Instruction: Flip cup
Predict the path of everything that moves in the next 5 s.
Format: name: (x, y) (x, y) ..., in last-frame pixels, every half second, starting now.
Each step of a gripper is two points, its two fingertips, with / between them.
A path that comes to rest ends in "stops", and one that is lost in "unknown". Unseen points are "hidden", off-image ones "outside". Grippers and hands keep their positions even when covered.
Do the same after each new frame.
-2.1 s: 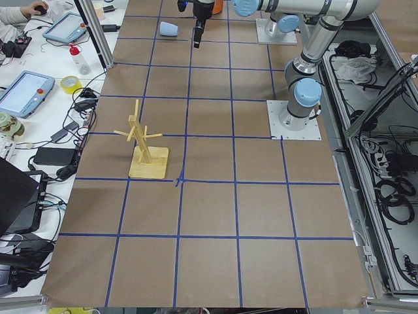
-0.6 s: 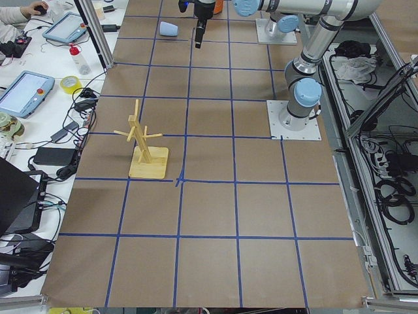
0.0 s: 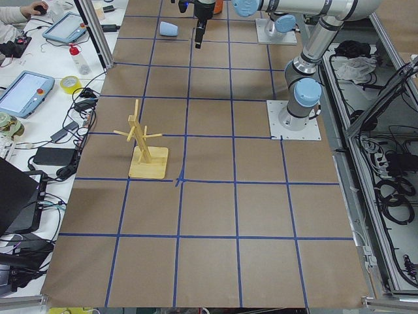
light blue cup: (168, 29) (168, 29) (168, 29) (168, 29) (168, 28) (170, 40) (173, 53) (176, 66) (180, 68) stops
robot's right gripper: (174, 4)/outside (168, 21)/(169, 13) (166, 34)/(168, 26) (166, 36)/(168, 28) (166, 34)/(166, 27) (168, 45)/(163, 38) (178, 61)/(167, 57) (183, 68)/(170, 66) (187, 69)/(174, 69) stops

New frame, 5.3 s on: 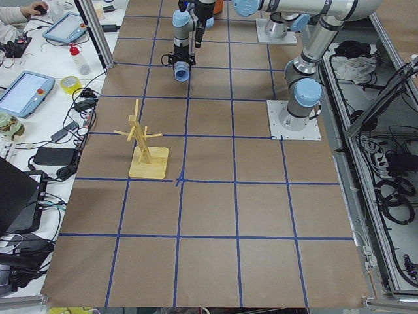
robot's left gripper: (197, 49)/(200, 35) (197, 49)/(200, 36) (197, 48)/(200, 35) (193, 58)/(194, 43) (186, 70)/(186, 54) (184, 72)/(182, 55) (182, 78)/(179, 62) (179, 78)/(175, 63) (181, 74)/(175, 59) (181, 75)/(175, 60) (180, 73)/(176, 63)
robot's right gripper: (190, 71)/(175, 70) (191, 59)/(175, 57) (204, 32)/(188, 28) (213, 10)/(199, 4) outside outside stops

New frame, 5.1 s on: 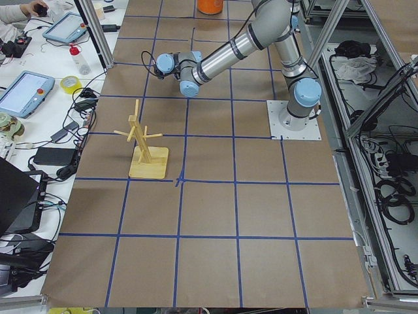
light blue cup: hidden hidden (174, 69) (167, 79) (161, 89) (156, 97) (154, 101) (151, 105) stops
robot's left gripper: (179, 71)/(176, 64) (177, 67)/(176, 65) (173, 62)/(173, 61) (168, 73)/(168, 72) (162, 86)/(162, 85) (156, 90)/(156, 89) (151, 98)/(152, 97) (152, 100)/(153, 98) (152, 101)/(158, 90) (164, 84)/(170, 72) (186, 56)/(190, 45)

